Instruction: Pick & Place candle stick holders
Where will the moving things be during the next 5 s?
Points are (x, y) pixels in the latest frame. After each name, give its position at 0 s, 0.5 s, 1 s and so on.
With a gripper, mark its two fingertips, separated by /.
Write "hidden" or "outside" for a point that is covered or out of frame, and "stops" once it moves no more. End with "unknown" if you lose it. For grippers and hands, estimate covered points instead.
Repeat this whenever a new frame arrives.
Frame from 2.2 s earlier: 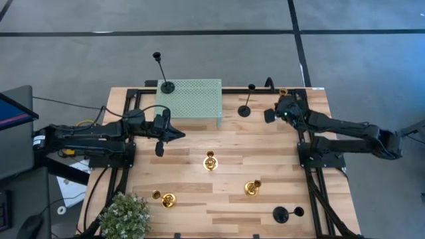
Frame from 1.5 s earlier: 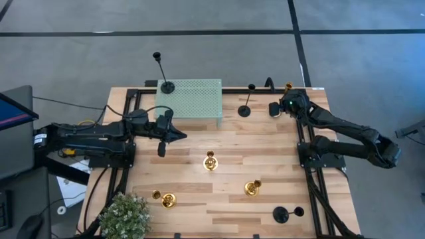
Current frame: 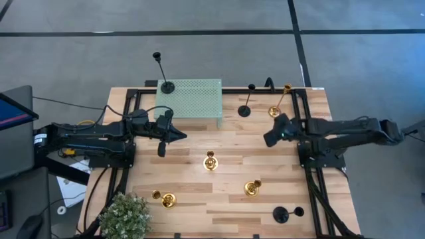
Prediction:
black candlestick holder: (247, 102) (247, 102) (247, 102) (247, 102) (247, 102) (247, 102) (246, 105) (244, 110) (249, 103) (238, 89) (210, 83)
robot's left gripper: (186, 135)/(186, 136) (187, 136)/(187, 136) (187, 136)/(187, 136) (181, 137)/(181, 137) (178, 136)/(178, 137) (178, 136)/(178, 137) (178, 136)/(178, 137) (178, 136)/(178, 136) (171, 133)/(171, 134) stops
robot's right gripper: (270, 132)/(273, 130) (263, 134)/(266, 132) (252, 131)/(255, 129) (243, 117)/(251, 113) (241, 105)/(250, 102) (241, 97)/(249, 94) (244, 95)/(244, 95) (240, 101)/(241, 101) (249, 97)/(249, 97) (236, 81)/(236, 81) (205, 76)/(205, 76)

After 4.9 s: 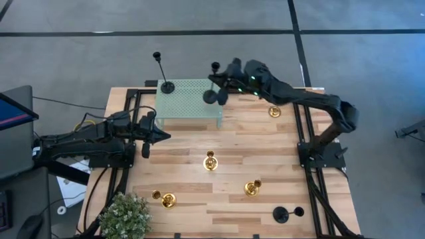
black candlestick holder: (212, 84) (197, 78) (192, 74) stops
robot's right gripper: (208, 77)/(208, 77) (193, 71)/(193, 71) (188, 68)/(188, 68) (188, 70)/(188, 70) (188, 67)/(188, 67) (188, 68)/(188, 68) (188, 70)/(189, 68) (190, 71)/(194, 63) (219, 93)/(220, 86) (250, 121)/(250, 118) (268, 133)/(268, 132)

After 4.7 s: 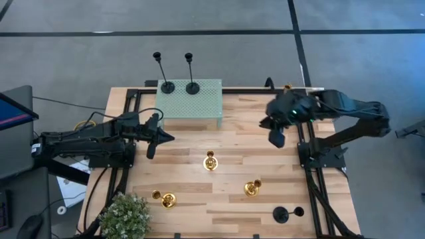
black candlestick holder: (288, 214) (288, 214) (288, 214) (288, 214) (288, 214) (288, 214) (288, 214) (288, 214) (292, 210) (293, 196) (286, 176)
robot's right gripper: (260, 126)/(260, 123) (269, 139)/(269, 139) (280, 158)/(280, 158) (297, 180)/(297, 180) (306, 199)/(306, 199) (301, 201)/(301, 201) (298, 203)/(301, 200) (304, 213)/(306, 209) (305, 208)/(305, 208) (305, 195)/(305, 195) (297, 172)/(297, 172)

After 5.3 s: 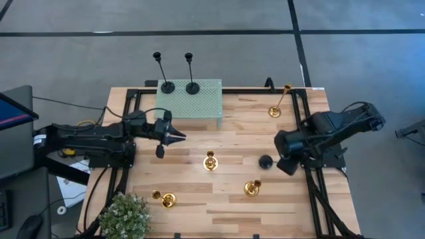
black candlestick holder: (277, 162) (256, 141) (232, 133) (220, 128) (217, 127) (216, 133) (216, 133) (216, 135) (217, 132) (210, 129) (199, 127)
robot's left gripper: (186, 136)/(185, 139) (195, 132)/(194, 136) (209, 130)/(209, 134) (211, 130)/(210, 137) (211, 127)/(211, 134) (211, 127)/(211, 134) (212, 131)/(211, 136) (211, 134)/(211, 134) (211, 132)/(211, 133) (206, 128)/(206, 129) (192, 127)/(192, 128)
robot's right gripper: (288, 161)/(288, 161) (272, 141)/(272, 141) (250, 132)/(250, 132) (239, 126)/(239, 126) (240, 129)/(240, 129) (240, 134)/(240, 134) (239, 133)/(239, 133) (238, 133)/(239, 133) (243, 130)/(243, 127) (262, 120)/(262, 119) (268, 132)/(268, 132)

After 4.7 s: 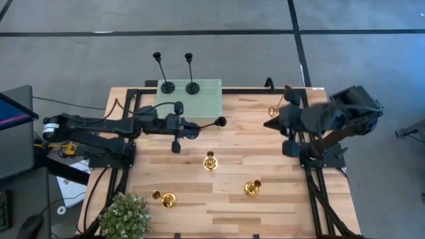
black candlestick holder: (205, 127) (195, 127) (196, 128) (197, 129) (200, 129) (201, 129) (201, 129) (203, 129) (206, 129) (206, 129) (208, 124)
robot's right gripper: (264, 125)/(264, 125) (270, 132)/(270, 132) (263, 142)/(263, 142) (244, 136)/(244, 136) (227, 130)/(227, 130) (210, 122)/(210, 121) (209, 131)/(210, 122) (207, 129)/(208, 120) (207, 128)/(208, 121) (208, 125)/(208, 124) (207, 123)/(207, 123)

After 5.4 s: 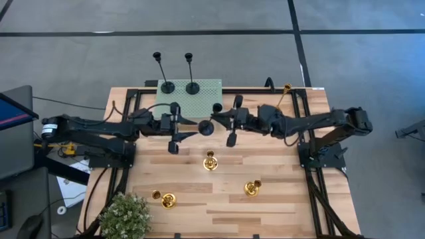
black candlestick holder: (211, 119) (211, 92) (212, 79) (212, 73) stops
robot's left gripper: (196, 123)/(196, 132) (188, 125)/(188, 132) (186, 126)/(185, 131) (186, 127)/(185, 132) (186, 127)/(185, 132) (186, 127)/(185, 132) (186, 127)/(185, 132) (184, 114)/(186, 119) (185, 99)/(189, 103) (188, 93)/(192, 96) (189, 83)/(193, 85)
robot's right gripper: (211, 114)/(211, 114) (211, 84)/(211, 84) (213, 72)/(213, 72) (210, 68)/(210, 68) (212, 66)/(212, 66) (211, 67)/(212, 66) (214, 69)/(218, 63) (228, 91)/(229, 87) (238, 116)/(238, 116) (245, 127)/(245, 127) (243, 133)/(243, 133)

